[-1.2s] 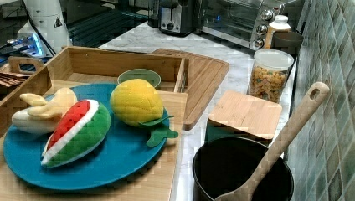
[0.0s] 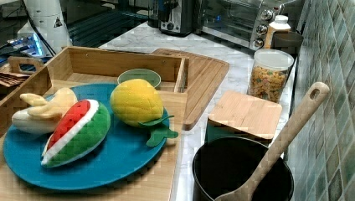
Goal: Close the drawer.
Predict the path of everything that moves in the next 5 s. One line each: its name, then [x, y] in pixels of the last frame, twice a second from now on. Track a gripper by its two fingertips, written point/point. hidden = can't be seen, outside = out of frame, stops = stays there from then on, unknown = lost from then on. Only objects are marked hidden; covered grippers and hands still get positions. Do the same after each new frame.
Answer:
wooden drawer: [117, 76] [117, 76] [117, 76] [117, 76] [117, 76] [117, 76] [116, 77] [115, 79] [113, 83] [110, 88] [109, 92]
robot gripper: outside outside outside [143, 43]/[145, 42] [136, 49]/[139, 48] [129, 57]/[132, 55] [127, 59]/[129, 57] [125, 61]/[127, 59] [122, 66]/[124, 65] [119, 72]/[122, 70] [117, 78]/[120, 77]

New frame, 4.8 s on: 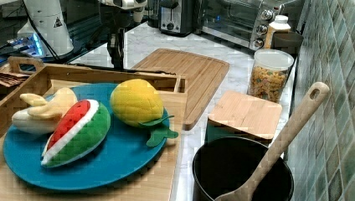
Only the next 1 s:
robot gripper: [118, 76]/[120, 74] [116, 83]/[119, 81] [114, 90]/[118, 89]

